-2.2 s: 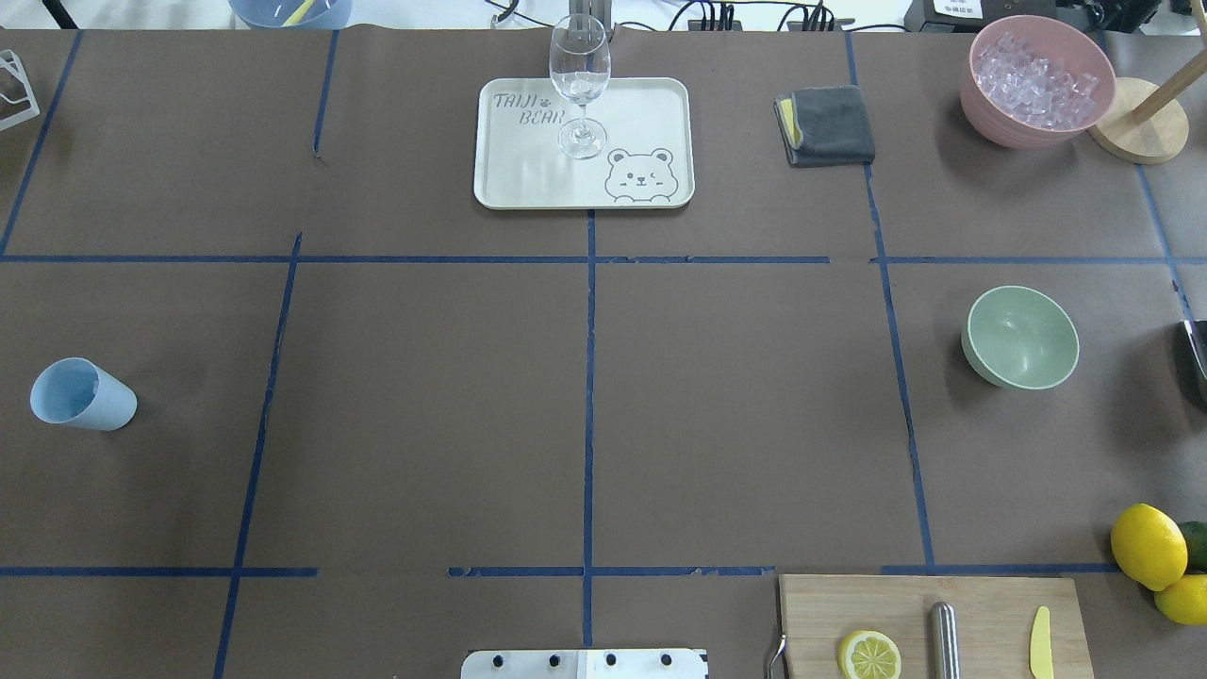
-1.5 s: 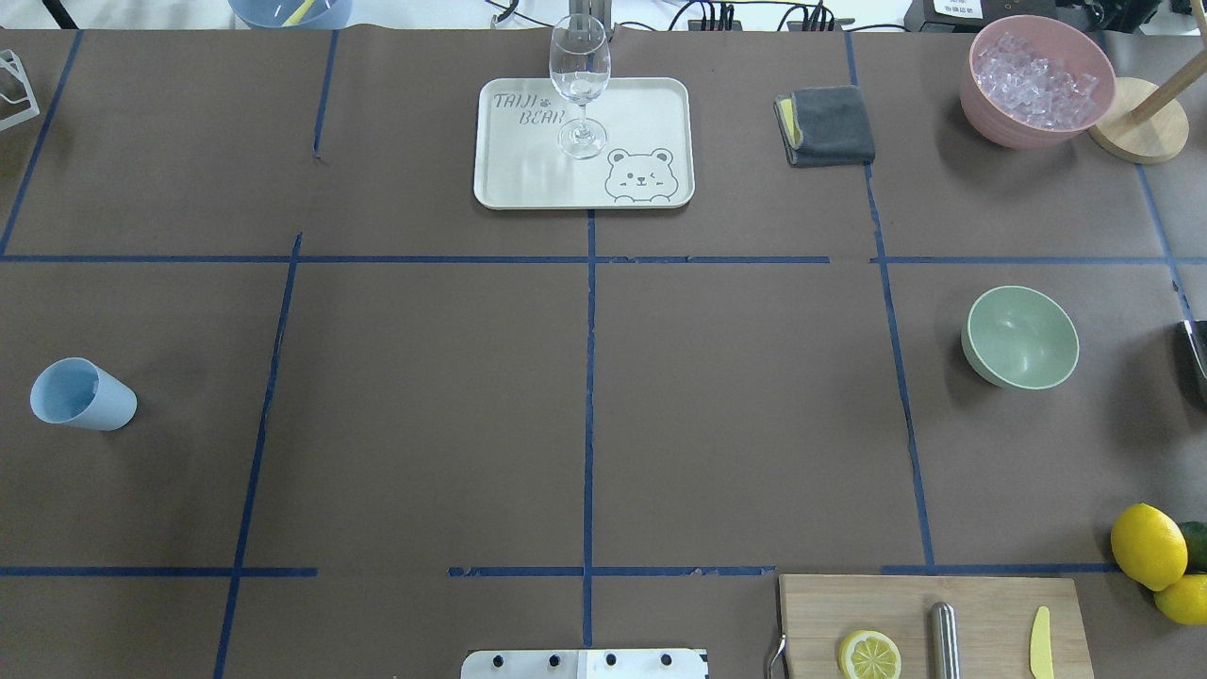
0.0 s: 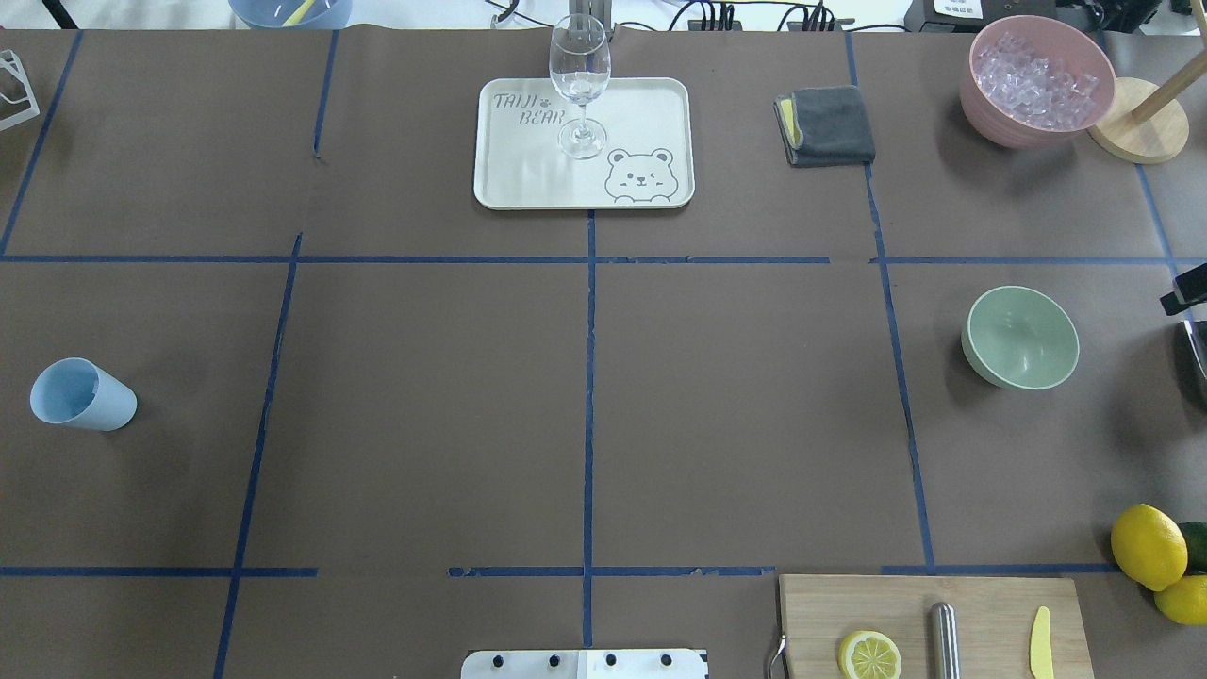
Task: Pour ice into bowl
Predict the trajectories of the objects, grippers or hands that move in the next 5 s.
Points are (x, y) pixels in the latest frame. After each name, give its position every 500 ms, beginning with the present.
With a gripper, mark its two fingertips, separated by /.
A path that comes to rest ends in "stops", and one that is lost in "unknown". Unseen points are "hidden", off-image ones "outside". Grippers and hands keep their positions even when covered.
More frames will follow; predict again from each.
green bowl: (1020, 338) (1020, 338) (1020, 338) (1008, 340) (971, 317) (806, 323) (624, 334) (521, 356) (507, 367) (502, 370) (496, 370)
robot's right gripper: (1174, 309)/outside (1060, 335)/(1124, 333) (1019, 346)/(1080, 348) (1039, 350)/(1050, 350) (1010, 328)/(1014, 329) (852, 341)/(855, 342) (660, 362)/(664, 364) (564, 385)/(568, 387) (555, 397)/(559, 398) (546, 393)/(549, 395) (537, 390)/(548, 396)

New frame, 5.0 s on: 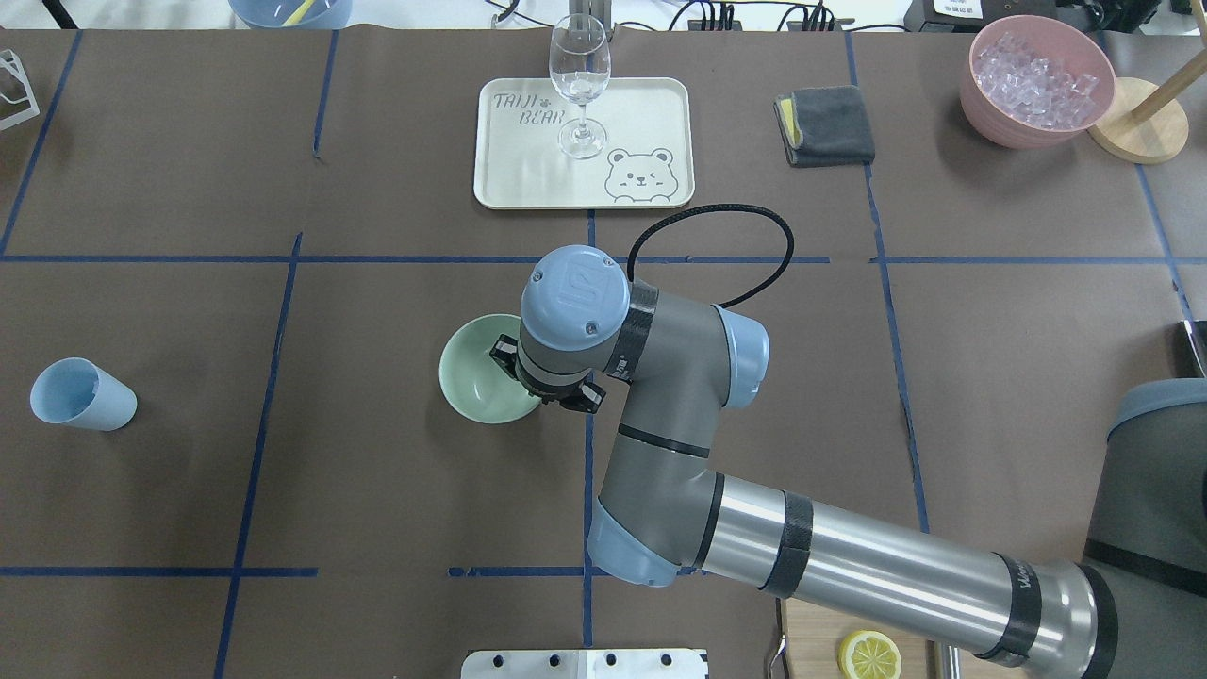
robot's left gripper: outside outside outside outside/(33, 294) (16, 341)/(81, 350) (29, 374)/(101, 369) (31, 404)/(105, 391) (37, 433)/(115, 421) (34, 425)/(111, 416) (40, 420)/(117, 413) (66, 422)/(140, 415)
robot's right gripper: (537, 390)/(548, 396) (511, 374)/(561, 401) (555, 314)/(621, 356) (662, 285)/(727, 333) (737, 268)/(802, 313) stops

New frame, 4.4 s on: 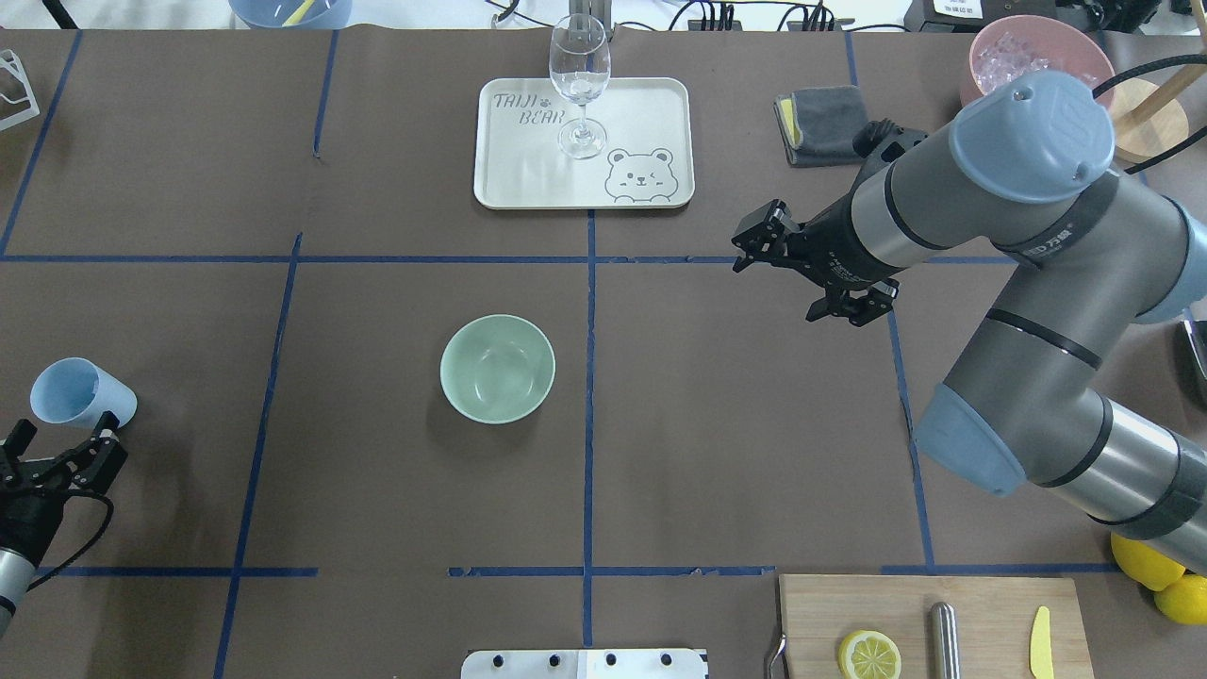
light blue cup: (83, 394) (81, 393) (80, 393) (74, 390) (71, 386) (73, 381) (74, 372) (106, 343) (188, 315) (302, 307) (413, 355)
clear ice cubes: hidden hidden hidden hidden hidden hidden hidden hidden hidden (301, 313) (407, 358)
robot's left gripper: (41, 420)/(117, 413) (64, 422)/(138, 414) (59, 419)/(133, 412) (41, 403)/(116, 393) (60, 391)/(134, 379) (48, 373)/(122, 360) (74, 363)/(128, 354) (102, 324)/(153, 323) (199, 293)/(251, 301) (295, 279)/(352, 297) (395, 317)/(443, 343)
robot's right gripper: (740, 267)/(807, 312) (742, 268)/(809, 313) (742, 267)/(809, 312) (743, 269)/(810, 313) (743, 269)/(810, 313) (743, 269)/(809, 314) (742, 269)/(809, 314) (742, 269)/(809, 314) (745, 266)/(811, 311) (767, 256)/(833, 303) (784, 256)/(851, 304)

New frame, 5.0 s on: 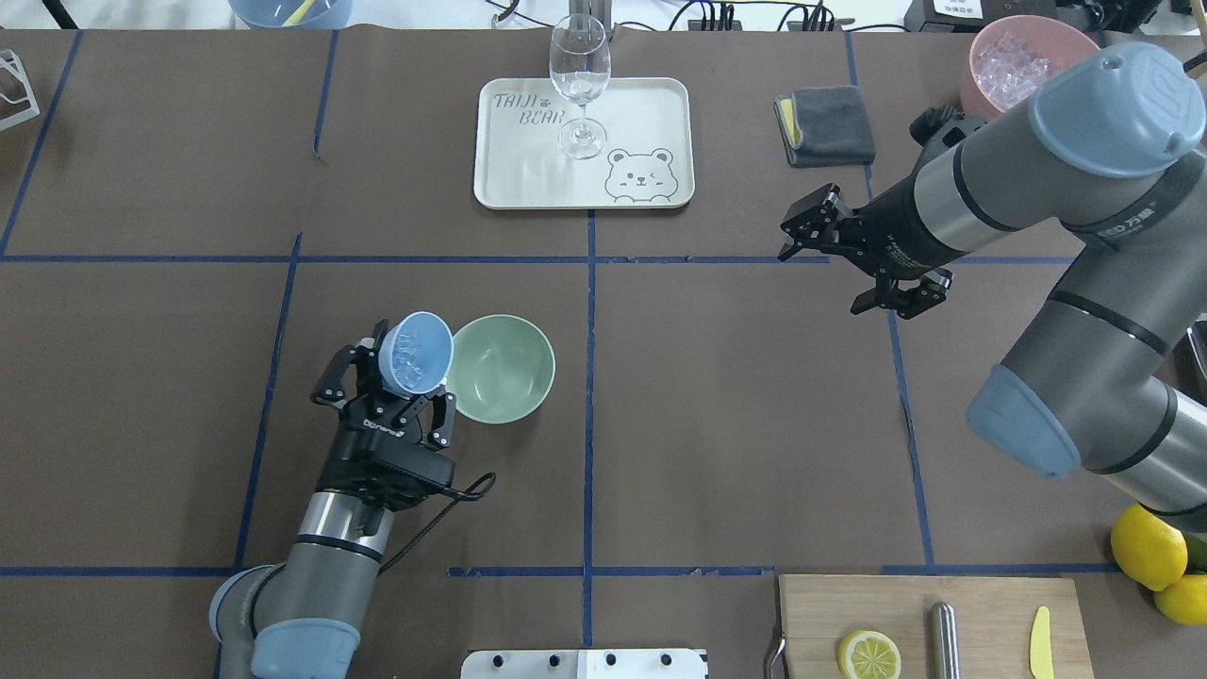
light blue cup: (413, 355) (428, 350) (441, 345) (436, 347) (435, 346) (429, 343) (411, 336) (341, 338) (238, 354) (133, 371) (79, 378)
clear ice cubes: (407, 358) hidden hidden (486, 365) (500, 378) stops
robot's left gripper: (394, 317)/(443, 343) (454, 303)/(480, 335) (446, 297)/(452, 329) (453, 302)/(436, 328) (454, 304)/(430, 327) (442, 296)/(437, 325) (388, 295)/(433, 324) (334, 310)/(392, 323) (235, 332)/(289, 343) (119, 351)/(174, 366) (79, 365)/(130, 372)
robot's right gripper: (784, 256)/(850, 305) (802, 253)/(869, 299) (802, 254)/(870, 299) (801, 254)/(869, 299) (801, 254)/(868, 299) (801, 254)/(869, 299) (802, 255)/(869, 300) (802, 256)/(869, 301) (821, 262)/(889, 303) (830, 266)/(899, 306) (831, 267)/(900, 307)

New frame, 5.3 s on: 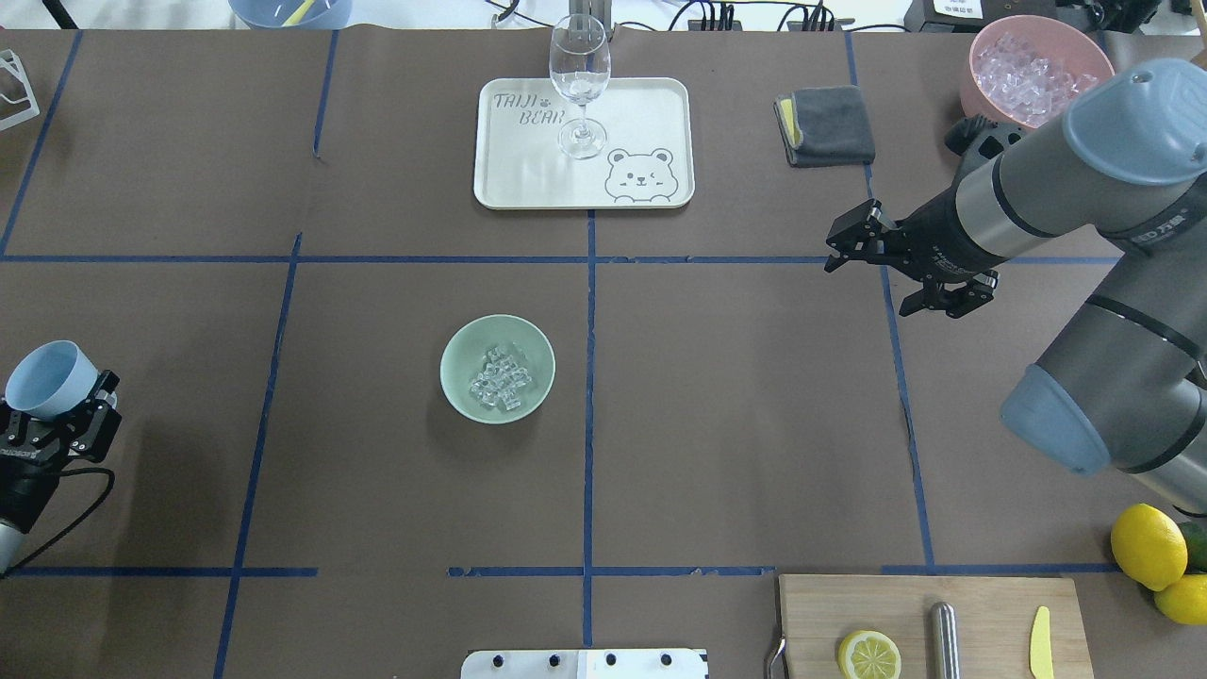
light blue cup: (57, 381) (62, 386) (66, 391) (72, 397) (80, 402) (83, 407) (88, 411) stops
robot's left gripper: (69, 367)/(118, 371) (70, 372)/(118, 374) (76, 374)/(125, 376) (87, 383)/(136, 386) (93, 387)/(141, 390) (86, 390)/(146, 395) (88, 398)/(157, 406) (82, 405)/(150, 418) (69, 425)/(135, 448) (35, 456)/(97, 491) outside/(35, 477)

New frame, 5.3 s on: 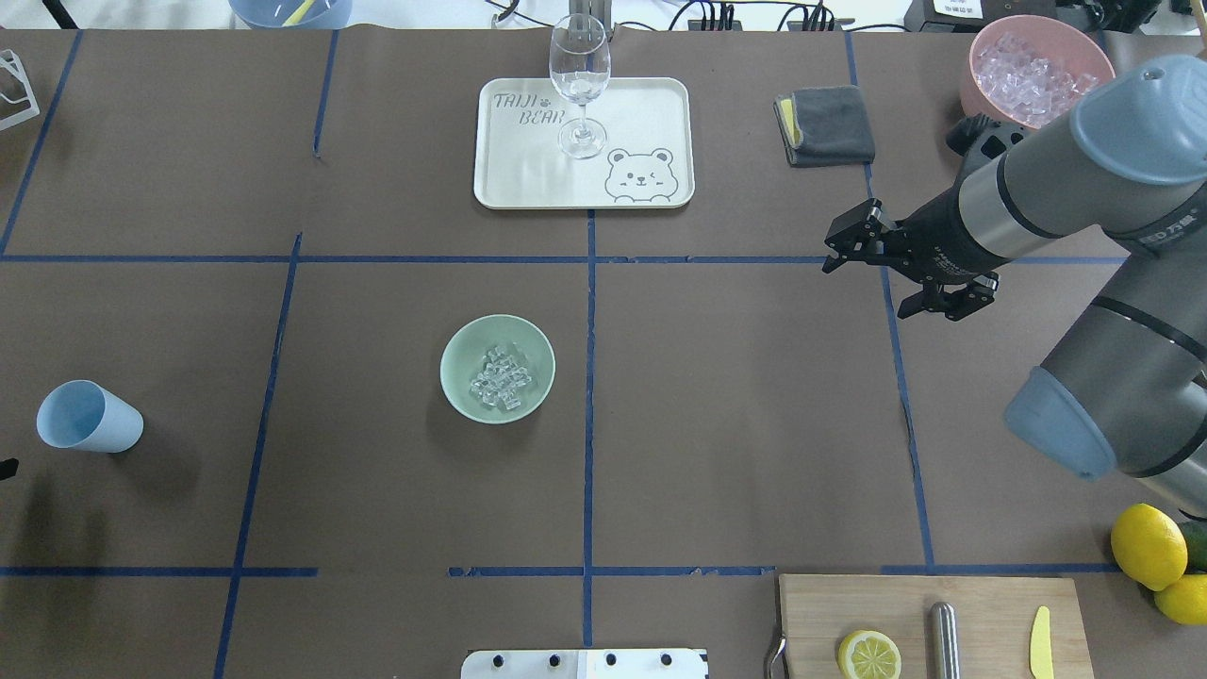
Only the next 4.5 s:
green bowl: (498, 370) (498, 370) (498, 370) (498, 370) (498, 370) (498, 370) (498, 370) (495, 367) (515, 337) (628, 308)
clear ice cubes: (500, 379) (500, 379) (500, 379) (500, 379) (500, 379) (500, 379) (500, 379) (497, 376) (516, 348) (624, 322)
robot's left gripper: outside/(22, 461) outside/(6, 386) outside outside outside outside outside outside outside outside
robot's right gripper: (830, 268)/(898, 309) (841, 262)/(911, 302) (741, 316)/(810, 352) (610, 353)/(676, 390) (549, 370)/(613, 406) (521, 368)/(585, 401) (526, 373)/(583, 399) (538, 383)/(557, 391) (548, 369)/(551, 371) (670, 326)/(673, 328)

